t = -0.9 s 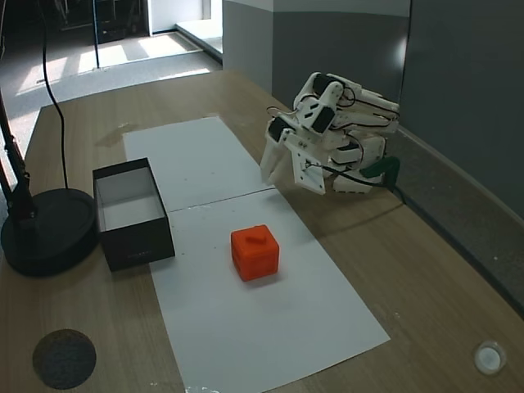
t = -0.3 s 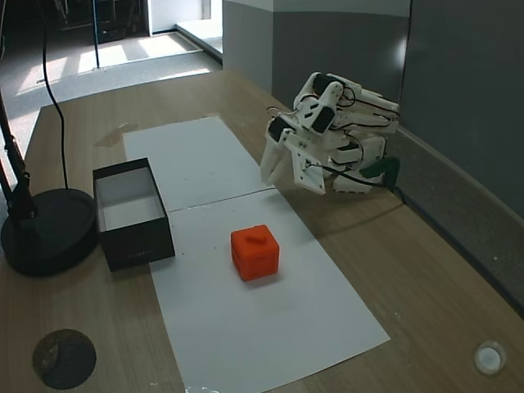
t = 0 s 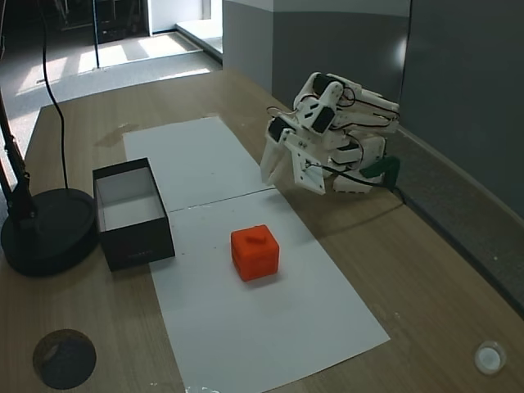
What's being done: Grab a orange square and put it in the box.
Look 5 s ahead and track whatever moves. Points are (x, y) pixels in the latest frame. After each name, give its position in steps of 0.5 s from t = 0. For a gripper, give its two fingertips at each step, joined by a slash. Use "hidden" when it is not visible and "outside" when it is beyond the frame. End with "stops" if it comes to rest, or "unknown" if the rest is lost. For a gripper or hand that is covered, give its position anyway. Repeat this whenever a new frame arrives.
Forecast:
orange cube: (255, 253) (255, 253) (255, 253) (255, 253) (255, 253) (255, 253) (255, 253) (263, 250) (272, 248) (276, 246) (277, 246)
white robot gripper: (264, 180)/(269, 183) (264, 180)/(269, 183) (246, 174)/(249, 179) (233, 147)/(255, 162) (230, 164)/(260, 172) (233, 211)/(265, 202) (236, 258)/(269, 232) (217, 230)/(249, 210) (198, 202)/(228, 187) (219, 238)/(261, 209) (257, 256)/(286, 225)

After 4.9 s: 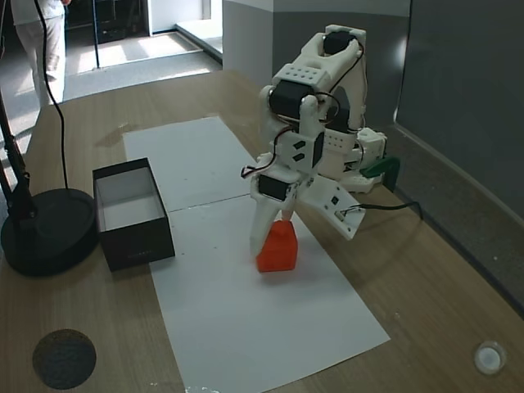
orange cube: (276, 246) (282, 246) (281, 237) (273, 237) (267, 240) (238, 210) (179, 152) (134, 150) (131, 200) (134, 228) (134, 228)
white robot gripper: (255, 255)/(284, 224) (267, 260)/(292, 228) (290, 248)/(304, 224) (273, 252)/(291, 226) (257, 259)/(279, 229) (227, 226)/(252, 201) (163, 159)/(197, 149) (108, 144)/(152, 148) (115, 155)/(153, 159) (184, 101)/(197, 104) (259, 58)/(260, 63)

